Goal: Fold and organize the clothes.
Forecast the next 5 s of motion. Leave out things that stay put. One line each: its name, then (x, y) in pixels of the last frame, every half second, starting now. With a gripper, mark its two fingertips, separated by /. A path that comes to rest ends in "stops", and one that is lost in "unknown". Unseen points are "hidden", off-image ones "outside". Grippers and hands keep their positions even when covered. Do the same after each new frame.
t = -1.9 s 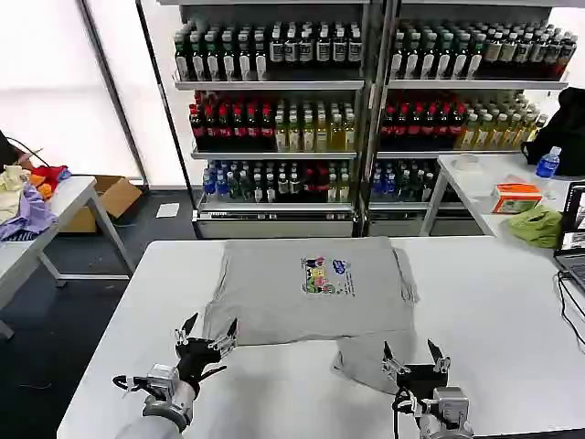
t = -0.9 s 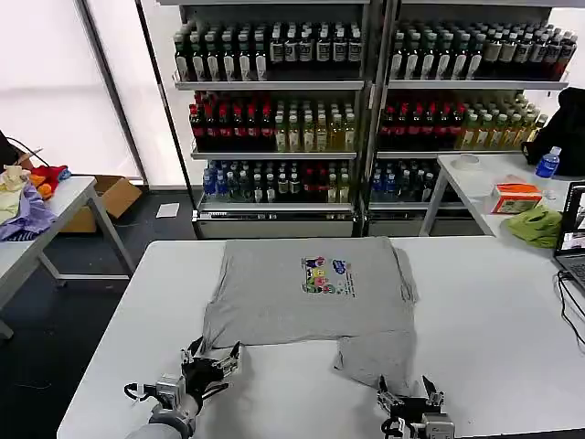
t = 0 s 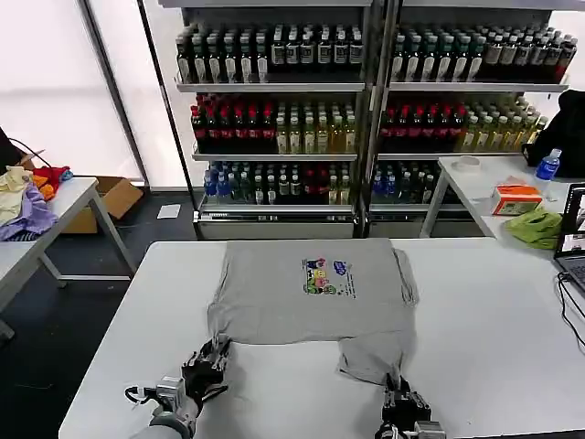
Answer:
gray printed shirt: (317, 296) (317, 295) (317, 292) (315, 285) (314, 276) (314, 273) stops
robot's left gripper: (225, 345)/(225, 345) (226, 338)/(226, 338) (227, 313)/(227, 313) (229, 296)/(229, 296) (227, 282)/(227, 282) (228, 271)/(228, 271) (212, 272)/(240, 272) (212, 278)/(240, 279) (209, 285)/(237, 287) (206, 288)/(234, 290) (219, 298)/(219, 298)
robot's right gripper: (393, 383)/(393, 383) (395, 364)/(395, 364) (402, 334)/(402, 334) (405, 299)/(405, 299) (394, 265)/(394, 265) (382, 246)/(382, 246) (361, 258)/(389, 257) (373, 258)/(402, 259) (393, 276)/(423, 279) (400, 288)/(430, 291) (412, 300)/(412, 300)

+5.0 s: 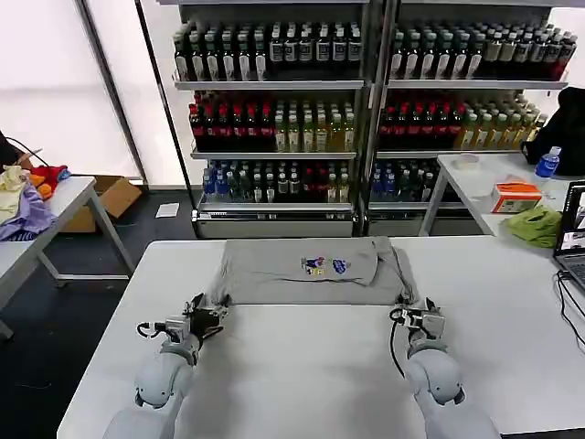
gray printed shirt: (314, 271) (314, 273) (313, 279) (310, 292) (307, 316) (308, 332) (309, 338) stops
robot's left gripper: (219, 298)/(219, 298) (221, 307)/(221, 307) (218, 312)/(218, 312) (207, 322)/(207, 322) (198, 363)/(198, 363) (174, 383)/(211, 391) (175, 369)/(212, 374) (180, 339)/(215, 343) (187, 315)/(220, 320) (195, 292)/(225, 297) (200, 274)/(228, 278)
robot's right gripper: (412, 300)/(412, 300) (409, 305)/(409, 305) (414, 302)/(414, 302) (415, 320)/(415, 320) (423, 369)/(423, 369) (410, 388)/(449, 386) (401, 375)/(438, 373) (393, 342)/(427, 339) (375, 302)/(406, 299) (357, 263)/(385, 261) (353, 247)/(379, 245)

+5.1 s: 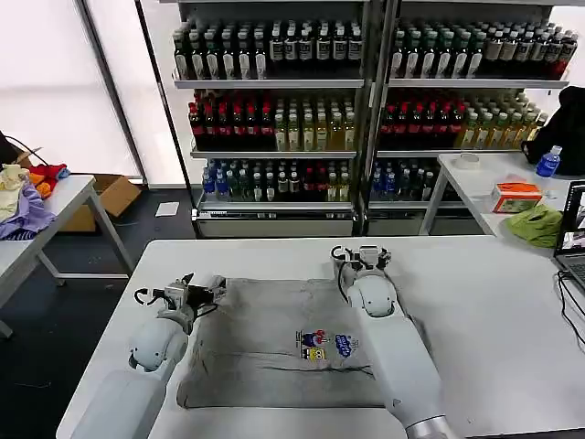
gray printed shirt: (309, 338) (309, 338) (308, 337) (308, 335) (307, 334) (306, 332) (305, 339) (304, 347) (304, 355) stops
robot's left gripper: (198, 273)/(226, 277) (209, 274)/(231, 277) (221, 282)/(221, 282) (227, 284)/(227, 284) (224, 267)/(224, 267) (215, 262)/(215, 262) (211, 278)/(211, 278) (208, 303)/(208, 303) (206, 326)/(206, 326) (203, 332)/(203, 332) (185, 333)/(217, 339)
robot's right gripper: (354, 249)/(380, 247) (358, 258)/(383, 257) (369, 270)/(369, 270) (376, 277)/(376, 277) (376, 253)/(376, 253) (378, 239)/(378, 239) (385, 268)/(385, 268) (395, 306)/(395, 306) (400, 328)/(400, 328) (399, 334)/(399, 334) (398, 340)/(401, 340)

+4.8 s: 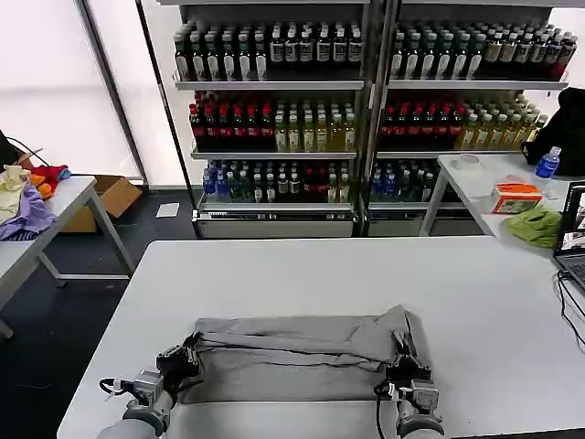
gray printed shirt: (304, 359) (304, 359) (304, 359) (304, 359) (304, 359) (305, 359) (250, 354) (182, 346) (175, 344) (195, 345) (202, 346)
robot's left gripper: (200, 334)/(200, 334) (190, 332)/(222, 339) (180, 318)/(213, 320) (181, 334)/(214, 332) (199, 345)/(199, 345) (207, 345)/(207, 345) (162, 331)/(162, 331) (47, 304)/(47, 304) (101, 309)/(101, 309) (193, 316)/(193, 316) (231, 317)/(231, 317)
robot's right gripper: (398, 339)/(398, 339) (384, 343)/(417, 343) (398, 320)/(435, 323) (405, 301)/(444, 304) (405, 297)/(445, 301) (408, 293)/(447, 296) (400, 291)/(439, 294) (397, 291)/(436, 294) (401, 296)/(441, 300) (403, 303)/(443, 308) (405, 308)/(445, 313)

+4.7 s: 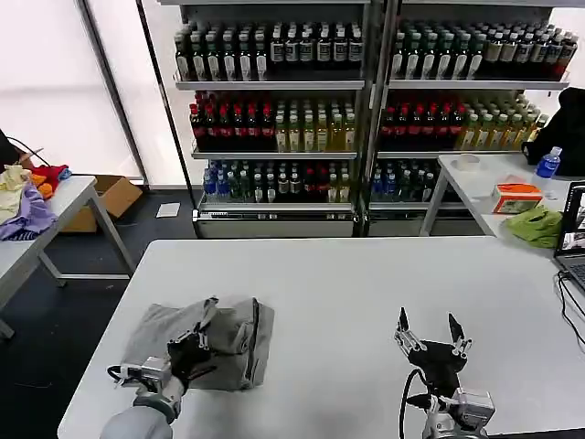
gray printed shirt: (198, 346) (204, 346) (209, 346) (213, 347) (213, 347) (213, 347) (213, 347) (213, 347) (213, 347) (214, 347) (183, 342)
robot's left gripper: (212, 318)/(212, 318) (240, 316)/(240, 316) (239, 322)/(269, 329) (262, 333)/(293, 338) (233, 300)/(263, 299) (176, 300)/(205, 295) (165, 312)/(194, 307) (159, 320)/(187, 314) (172, 327)/(191, 324) (182, 330)/(182, 330) (159, 325)/(159, 325)
robot's right gripper: (404, 305)/(445, 310) (406, 308)/(446, 313) (401, 310)/(441, 315) (400, 308)/(439, 312) (393, 307)/(432, 311) (393, 306)/(431, 309) (394, 307)/(432, 310) (394, 307)/(432, 310) (395, 307)/(434, 311) (395, 306)/(434, 309) (392, 302)/(431, 306)

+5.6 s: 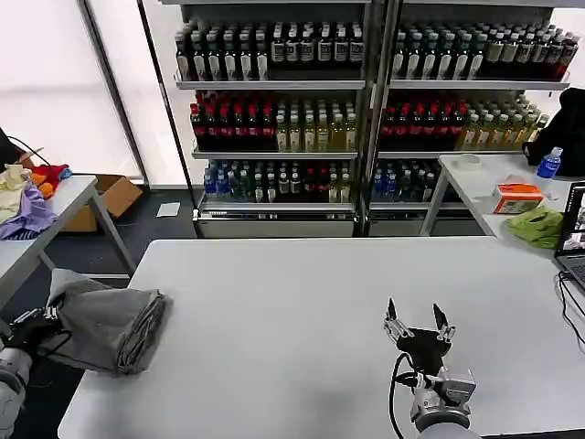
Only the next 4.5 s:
gray printed shirt: (104, 327) (144, 321) (193, 321) (231, 328) (244, 336) (244, 336) (244, 336) (247, 335) (269, 331) (319, 320)
robot's left gripper: (63, 294)/(63, 294) (135, 289)/(135, 289) (242, 293)/(243, 293) (257, 292)/(286, 292) (229, 285)/(260, 284) (177, 287)/(210, 285) (162, 291)/(196, 289) (158, 296)/(192, 293) (161, 297)/(195, 293) (165, 299)/(198, 295)
robot's right gripper: (392, 296)/(430, 300) (399, 304)/(437, 308) (401, 310)/(439, 314) (396, 309)/(434, 312) (362, 312)/(396, 315) (309, 317)/(339, 318) (288, 329)/(307, 328) (295, 333)/(295, 333) (315, 322)/(315, 322) (351, 311)/(374, 308)

